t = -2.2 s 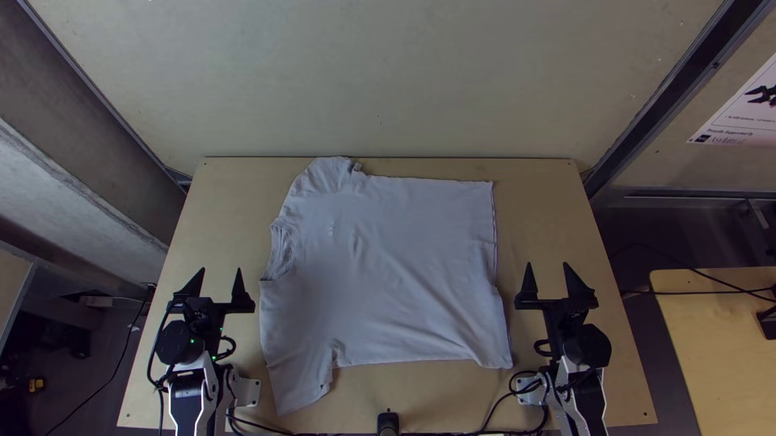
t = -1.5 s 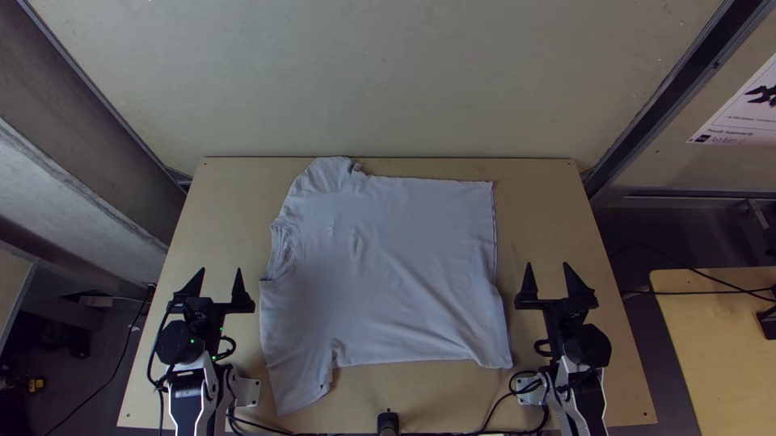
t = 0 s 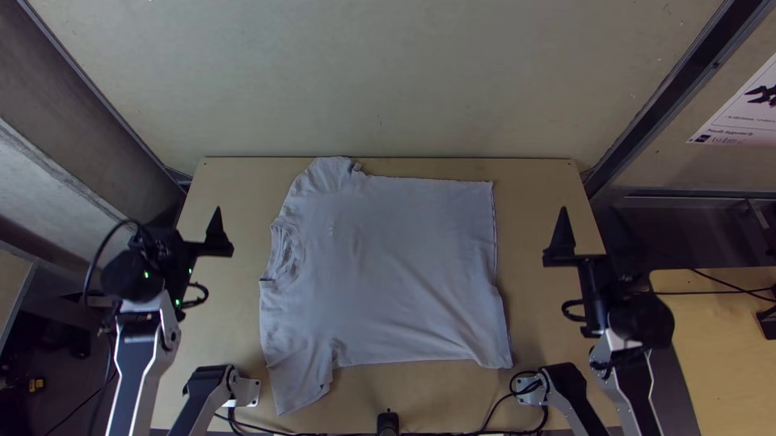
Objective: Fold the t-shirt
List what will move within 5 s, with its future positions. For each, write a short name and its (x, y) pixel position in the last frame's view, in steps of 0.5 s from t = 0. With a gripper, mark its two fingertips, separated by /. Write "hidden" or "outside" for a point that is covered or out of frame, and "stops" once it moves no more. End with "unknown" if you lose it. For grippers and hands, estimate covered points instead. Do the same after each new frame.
robot's left gripper: (182, 203)/(227, 208) (202, 138)/(245, 144) (250, 119)/(285, 124) (278, 141)/(308, 145) (290, 157)/(317, 162) (292, 164)/(318, 170) (295, 167)/(321, 171) (294, 169)/(321, 173) (293, 168)/(320, 172) (293, 165)/(316, 167) (292, 143)/(292, 143)
robot's right gripper: (559, 205)/(608, 204) (547, 138)/(595, 137) (515, 119)/(556, 118) (491, 135)/(525, 137) (485, 145)/(517, 148) (489, 151)/(520, 157) (485, 162)/(515, 168) (477, 172)/(505, 179) (474, 180)/(501, 187) (475, 178)/(503, 183) (477, 152)/(505, 156)

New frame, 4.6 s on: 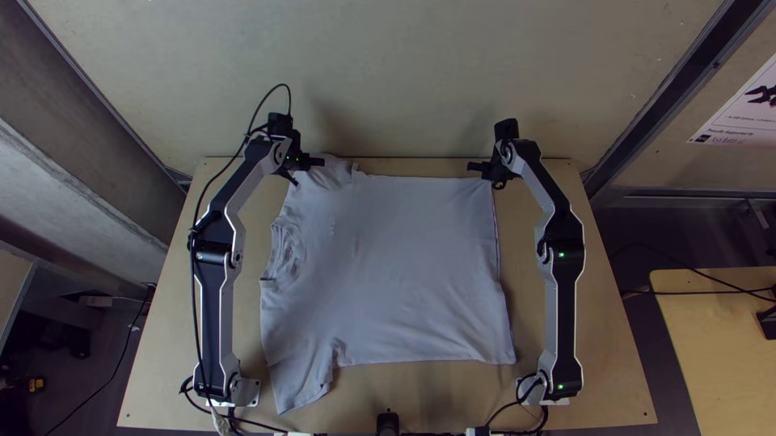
robot's left gripper: (300, 161)/(305, 162) (292, 143)/(292, 143) (289, 154)/(289, 154) (283, 177)/(283, 177) (278, 203)/(278, 203) (276, 223)/(276, 223) (265, 239)/(294, 240) (257, 229)/(287, 229) (253, 233)/(285, 235) (258, 302)/(291, 307) (255, 343)/(291, 343)
robot's right gripper: (475, 173)/(503, 177) (477, 151)/(505, 155) (480, 154)/(509, 158) (482, 172)/(512, 175) (482, 193)/(513, 194) (483, 209)/(514, 210) (484, 220)/(514, 222) (495, 224)/(528, 227) (511, 247)/(548, 250) (503, 280)/(541, 282) (499, 294)/(534, 299)

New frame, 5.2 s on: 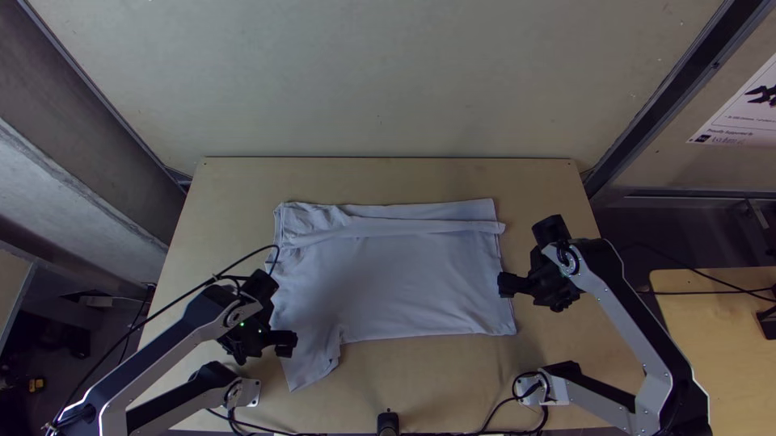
light grey t-shirt: (381, 277) (381, 277) (381, 277) (381, 277) (381, 276) (383, 270) (383, 254) (383, 245) (382, 240) stops
robot's left gripper: (256, 354)/(291, 355) (264, 350)/(299, 355) (268, 349)/(302, 356) (268, 347)/(302, 353) (268, 340)/(302, 344) (258, 314)/(292, 315) (247, 289)/(282, 288) (262, 258)/(267, 258) (268, 228)/(274, 228) (265, 218)/(294, 215) (278, 225)/(305, 216)
robot's right gripper: (498, 295)/(534, 301) (499, 301)/(534, 308) (502, 321)/(538, 328) (495, 324)/(529, 330) (490, 326)/(524, 330) (497, 310)/(531, 316) (498, 286)/(532, 292) (493, 262)/(526, 268) (483, 233)/(515, 238) (479, 222)/(508, 227) (493, 207)/(522, 214)

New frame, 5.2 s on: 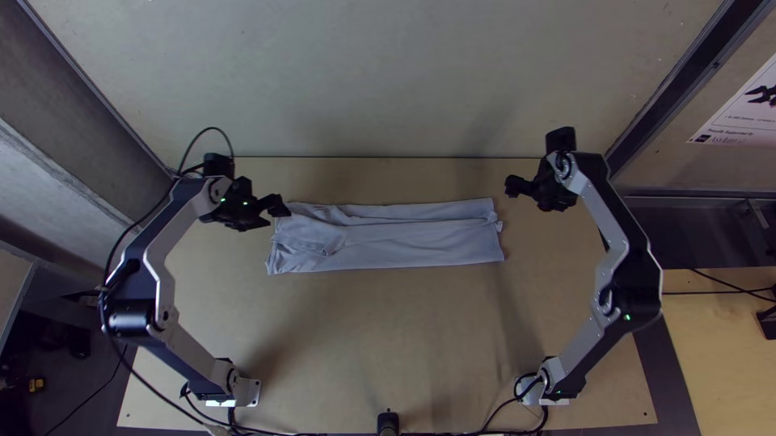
light grey t-shirt: (383, 236) (383, 236) (383, 236) (384, 236) (389, 235) (383, 237) (333, 236) (273, 233) (262, 233) (284, 233) (299, 235)
robot's left gripper: (265, 225)/(291, 214) (242, 244)/(260, 229) (246, 252)/(260, 236) (277, 246)/(292, 233) (313, 236)/(334, 229) (301, 240)/(325, 233) (217, 242)/(244, 235) (154, 222)/(189, 224) (173, 192)/(210, 209) (231, 193)/(263, 214) (282, 207)/(311, 227)
robot's right gripper: (507, 194)/(538, 204) (525, 187)/(560, 197) (531, 201)/(567, 210) (525, 208)/(561, 216) (526, 216)/(562, 224) (523, 225)/(559, 233) (522, 228)/(557, 238) (518, 224)/(553, 233) (518, 229)/(552, 239) (526, 234)/(560, 245) (529, 237)/(563, 249)

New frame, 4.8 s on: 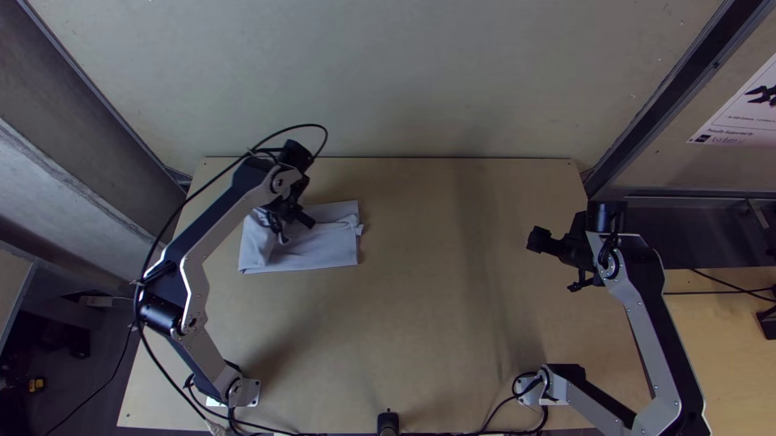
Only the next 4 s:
robot's left gripper: (267, 202)/(296, 222) (333, 224)/(362, 234) (373, 210)/(402, 213) (333, 180)/(365, 185) (216, 141)/(257, 145) (136, 160)/(189, 163) (116, 226)/(174, 223) (157, 247)/(206, 244) (211, 259)/(249, 262)
robot's right gripper: (528, 237)/(563, 249) (527, 243)/(561, 255) (527, 244)/(561, 256) (534, 222)/(570, 232) (559, 163)/(601, 170) (609, 133)/(664, 136) (618, 190)/(681, 190) (575, 217)/(630, 216) (510, 254)/(550, 247)

